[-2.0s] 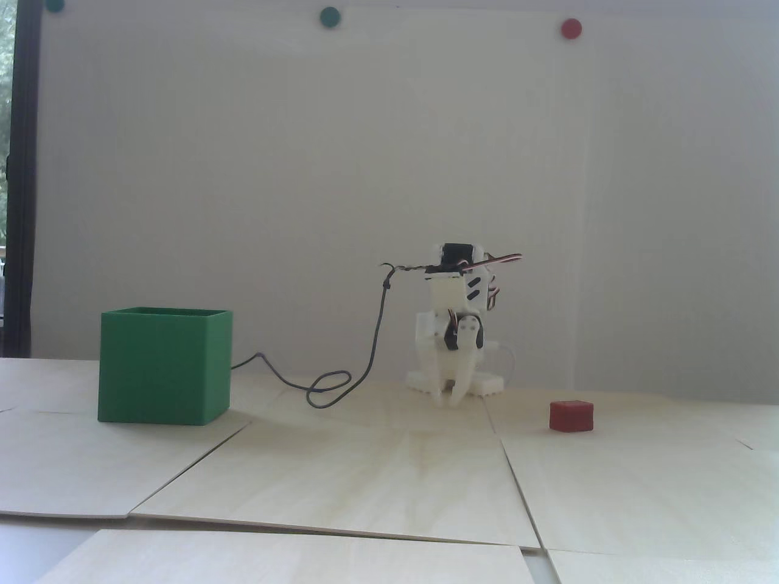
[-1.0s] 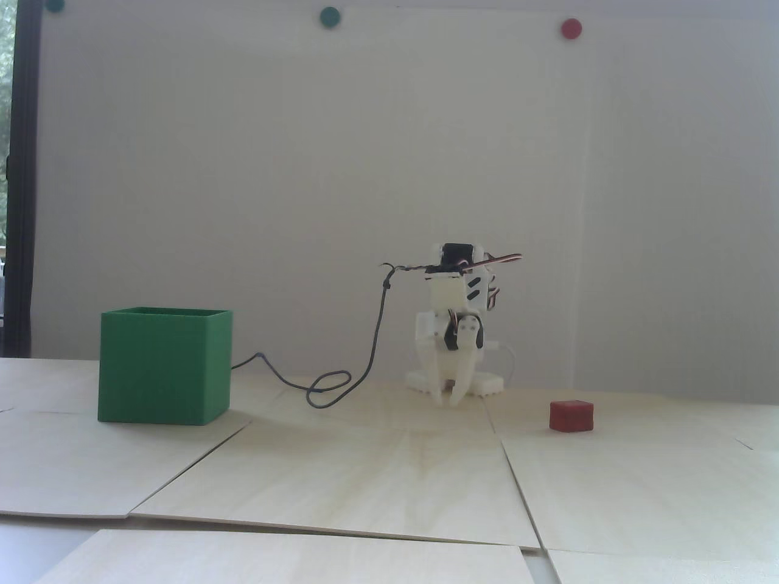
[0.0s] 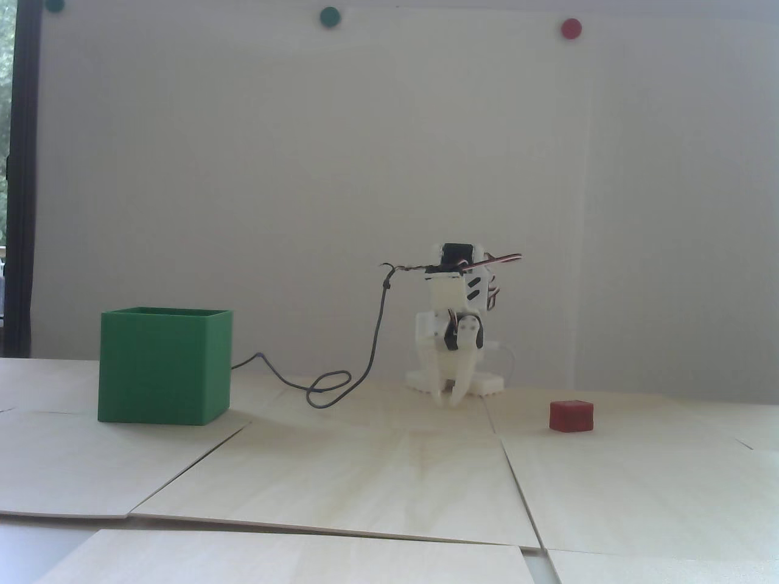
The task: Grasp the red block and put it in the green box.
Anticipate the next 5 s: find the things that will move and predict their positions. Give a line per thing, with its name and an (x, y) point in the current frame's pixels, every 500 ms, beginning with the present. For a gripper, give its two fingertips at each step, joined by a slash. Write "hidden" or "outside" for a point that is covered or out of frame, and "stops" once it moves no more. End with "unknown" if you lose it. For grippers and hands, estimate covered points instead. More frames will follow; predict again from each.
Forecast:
gripper: (441, 404)/(441, 404) (441, 404)/(441, 404) (441, 404)/(441, 404) (440, 358)/(440, 358) (438, 338)/(441, 338) (461, 345)/(467, 346) (450, 345)/(456, 345) (442, 355)/(446, 355) (462, 345)/(468, 346) (474, 369)/(481, 369) (553, 374)/(572, 374)

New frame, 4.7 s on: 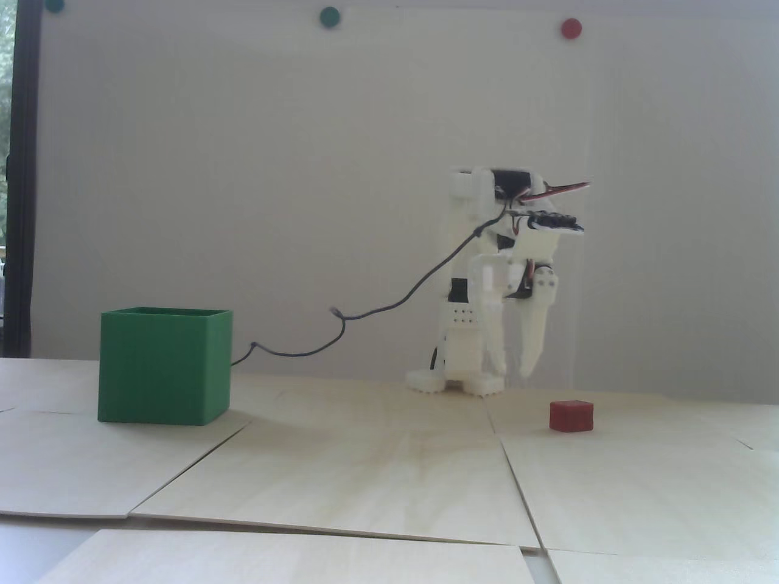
gripper: (507, 369)/(513, 370) (572, 370)/(593, 371) (586, 406)/(607, 407) (591, 368)/(611, 369) (588, 378)/(615, 378) (565, 392)/(594, 392) (563, 392)/(593, 392) (563, 392)/(593, 392) (556, 395)/(585, 395) stops

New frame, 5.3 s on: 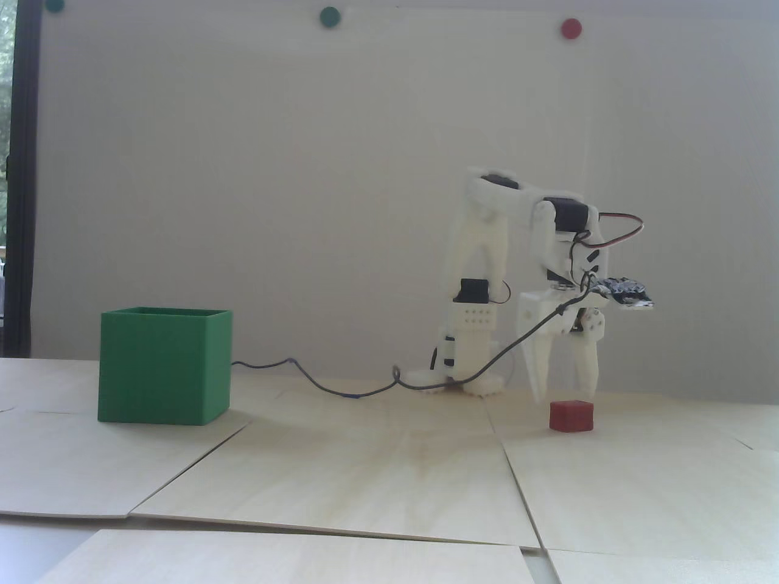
gripper: (553, 405)/(581, 405) (552, 407)/(580, 406) (552, 407)/(580, 406) (552, 407)/(580, 406) (552, 407)/(581, 406) (555, 408)/(583, 407) (563, 409)/(592, 409) (562, 409)/(593, 409) (554, 408)/(585, 408) (552, 408)/(582, 407) (544, 431)/(574, 430)

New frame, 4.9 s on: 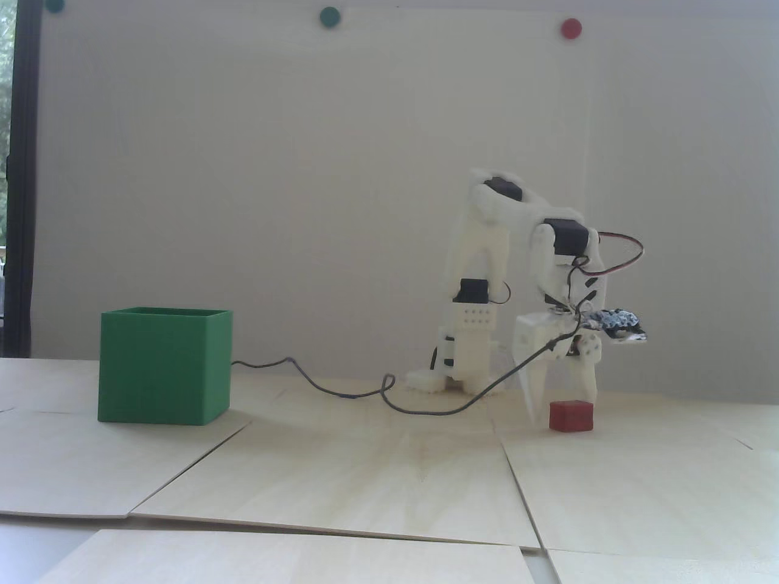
red block: (571, 416) (571, 416) (571, 416) (571, 416) (570, 417) (570, 417) (570, 417) (566, 416) (561, 420) (407, 306) (300, 235)
gripper: (547, 424)/(577, 423) (545, 432)/(574, 432) (548, 429)/(577, 428) (549, 429)/(576, 427) (552, 431)/(580, 430) (557, 428)/(585, 427) (556, 431)/(584, 430) (559, 434)/(576, 434) (550, 430)/(568, 430) (440, 278)/(462, 281) (262, 229)/(275, 231)

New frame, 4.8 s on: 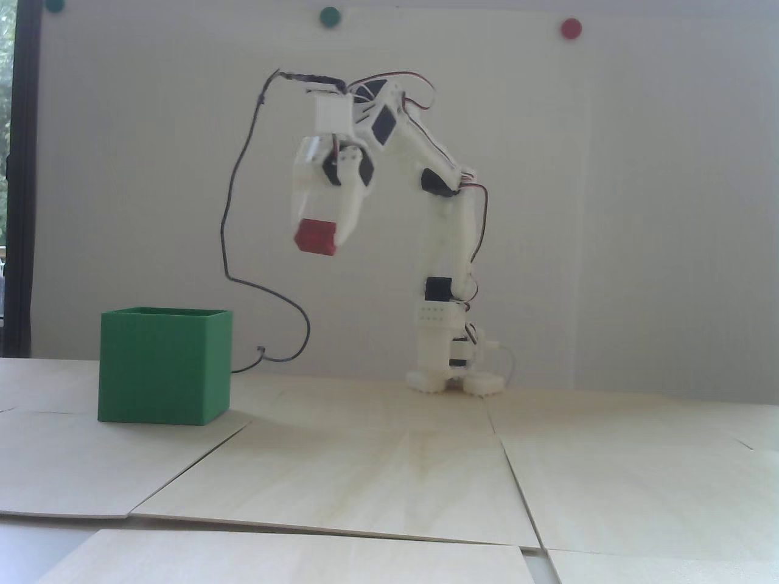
red block: (315, 237) (278, 232) (252, 247) (229, 266) (205, 286) (185, 283) (185, 282) (186, 283) hidden hidden hidden
gripper: (299, 231)/(316, 233) (251, 226)/(262, 228) (218, 264)/(231, 266) (183, 270)/(193, 273) (187, 261)/(198, 264) (165, 267)/(177, 270) (165, 267)/(178, 271) (165, 267)/(182, 272) (165, 266)/(187, 272) (273, 258)/(273, 258) (393, 358)/(393, 358)

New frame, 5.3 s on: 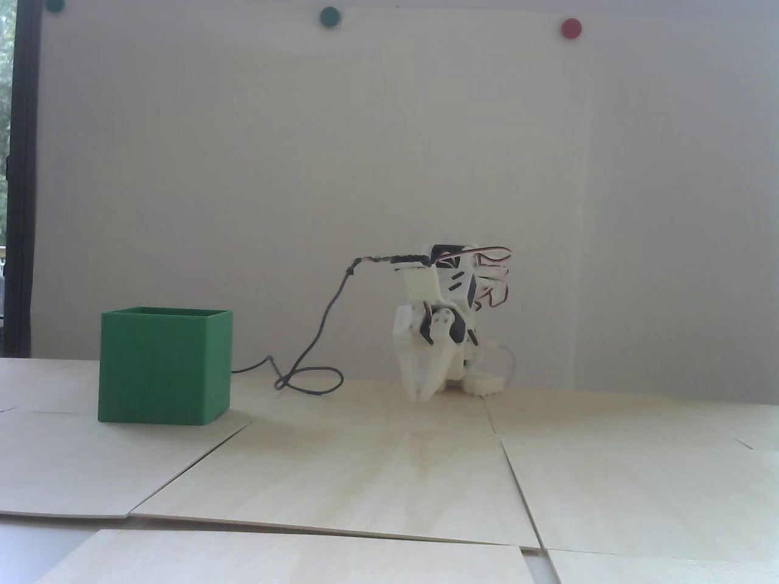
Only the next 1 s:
gripper: (411, 389)/(411, 389) (429, 403)/(429, 403) (429, 403)/(429, 403)

